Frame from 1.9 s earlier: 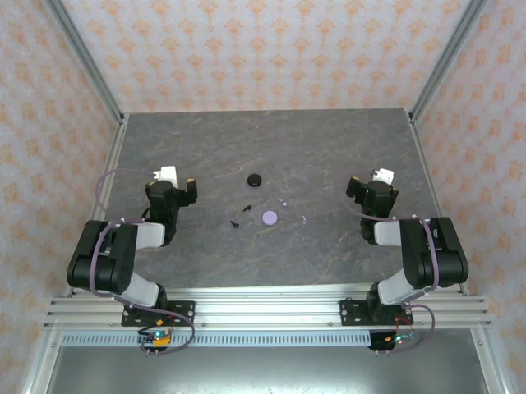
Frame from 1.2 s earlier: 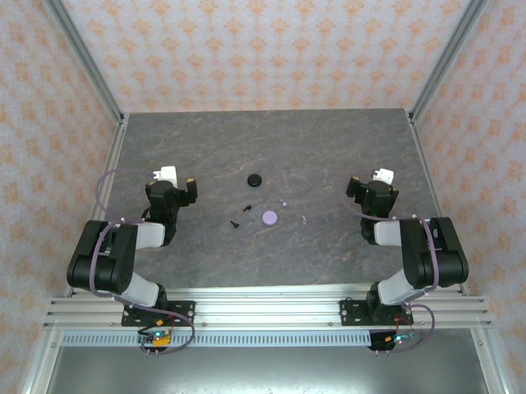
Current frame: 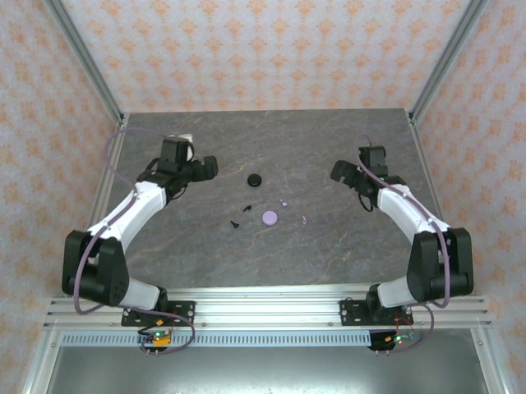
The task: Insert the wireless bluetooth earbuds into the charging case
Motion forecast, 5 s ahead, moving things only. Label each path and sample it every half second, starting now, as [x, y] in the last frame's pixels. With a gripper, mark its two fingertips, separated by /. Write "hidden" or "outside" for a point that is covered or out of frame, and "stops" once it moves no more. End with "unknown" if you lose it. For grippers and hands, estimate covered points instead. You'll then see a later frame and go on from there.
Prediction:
robot's left gripper: [184, 167]/[211, 164] [225, 167]/[235, 166] [236, 173]/[241, 172] [242, 174]/[246, 173] [243, 178]/[247, 177] [243, 187]/[247, 186] [237, 184]/[243, 183] [234, 179]/[245, 175] [240, 183]/[250, 177] [244, 184]/[253, 178] [248, 184]/[256, 178]
robot's right gripper: [339, 171]/[365, 182] [289, 182]/[299, 185] [266, 189]/[271, 189] [264, 189]/[267, 189] [263, 184]/[265, 185] [266, 181]/[269, 182] [269, 182]/[273, 183] [263, 176]/[269, 179] [260, 177]/[265, 180] stops

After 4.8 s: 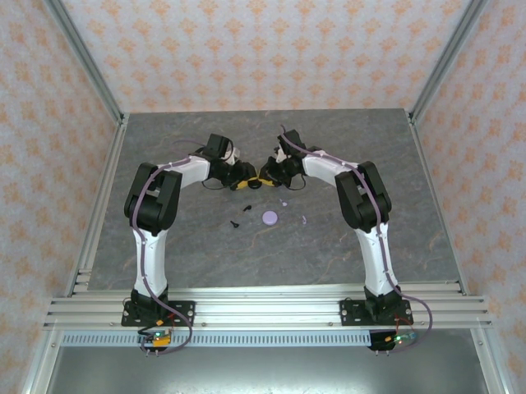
black round charging case: [255, 182] [255, 181] [256, 181] [257, 177] [257, 166] [258, 163] stops
robot's left gripper: [248, 184]/[256, 178] [249, 183]/[256, 178] [251, 182]/[256, 177] [252, 181]/[255, 178] [252, 163]/[254, 162] [253, 160]/[255, 159] [258, 161]/[259, 160] [260, 161]/[261, 161] [259, 163]/[264, 162] stops
robot's right gripper: [260, 179]/[263, 181] [260, 180]/[263, 181] [261, 179]/[263, 181] [262, 179]/[266, 182] [275, 167]/[282, 172] [275, 159]/[281, 163] [266, 163]/[271, 165] [266, 162]/[269, 163] stops

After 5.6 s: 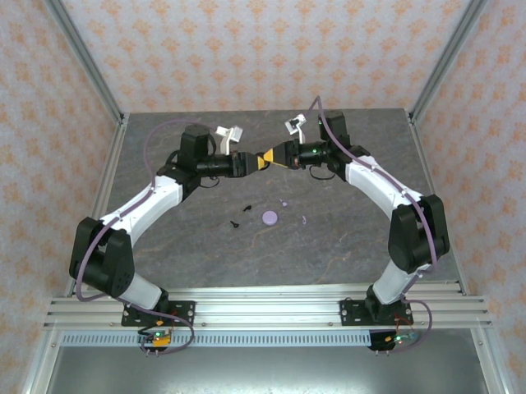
black round charging case: [261, 162] [263, 163] [261, 167] [261, 170] [264, 174] [262, 177] [253, 188] [245, 194] [240, 196] [234, 199] [231, 200]
robot's left gripper: [259, 164]/[264, 163] [261, 165]/[264, 164] [257, 166]/[259, 168] [259, 169]/[261, 172] [262, 174]/[264, 177] [261, 175]/[263, 179] [251, 190]/[254, 193] [244, 196]/[247, 199] [237, 199]/[241, 202] [231, 202]/[234, 204] [229, 203]/[233, 206]
robot's right gripper: [265, 158]/[267, 159] [266, 159]/[270, 161] [270, 164]/[279, 164] [267, 172]/[277, 171] [269, 169]/[280, 168] [277, 161]/[291, 160] [296, 183]/[309, 184] [291, 213]/[299, 213] [263, 208]/[270, 209] [247, 206]/[256, 207] [245, 205]/[255, 206]

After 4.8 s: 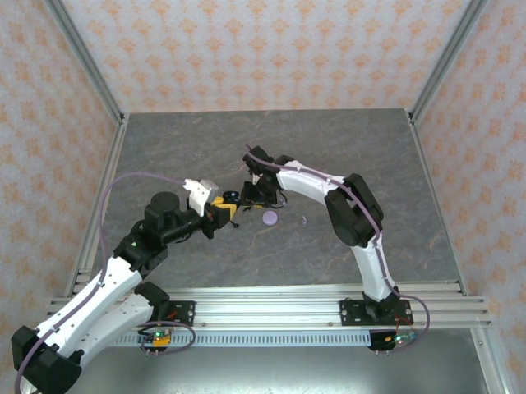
black earbud: [247, 209] [249, 207] [252, 206] [259, 201] [289, 191] [304, 193] stops
robot's right gripper: [245, 205]/[255, 206] [245, 207]/[253, 207] [248, 207]/[251, 207] [261, 198]/[264, 199] [294, 188]/[297, 189] [307, 192]/[309, 193] [304, 191]/[315, 193] [314, 190]/[317, 190] [315, 196]/[316, 196] [313, 194]/[314, 194] [310, 189]/[311, 189]

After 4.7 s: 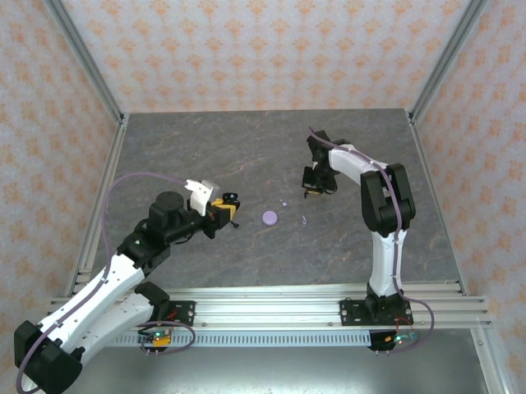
black round charging case: [231, 202] [231, 202] [231, 202] [231, 202] [231, 202] [234, 201] [241, 197] [253, 188] [262, 179] [272, 176] [279, 175]
black earbud: [306, 194] [306, 194] [307, 194] [307, 194] [306, 195] [308, 196] [308, 193] [304, 181] [296, 171] [286, 169] [285, 166]
robot's left gripper: [229, 204]/[233, 207] [229, 204]/[233, 207] [229, 204]/[233, 207] [229, 204]/[233, 207] [229, 204]/[233, 207] [229, 205]/[233, 207] [240, 201]/[243, 203] [252, 190]/[255, 191] [259, 182]/[262, 183] [270, 178]/[273, 179] [277, 176]/[280, 178]
robot's right gripper: [311, 191]/[312, 192] [311, 188]/[313, 189] [303, 186]/[311, 187] [302, 191]/[310, 191] [303, 192]/[309, 192] [305, 192]/[309, 192] [311, 193]/[315, 194] [304, 177]/[307, 178] [298, 164]/[300, 166] [287, 162]/[289, 163] [285, 160]/[287, 161]

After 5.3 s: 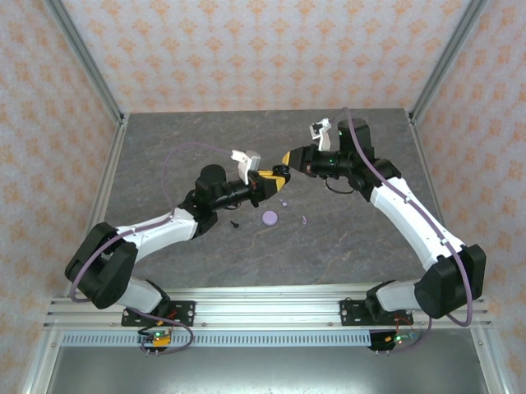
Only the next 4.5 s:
robot's right gripper: [284, 160]/[287, 162] [284, 161]/[287, 162] [284, 162]/[287, 163] [285, 163]/[287, 164] [285, 164]/[287, 165] [284, 166]/[290, 169] stops

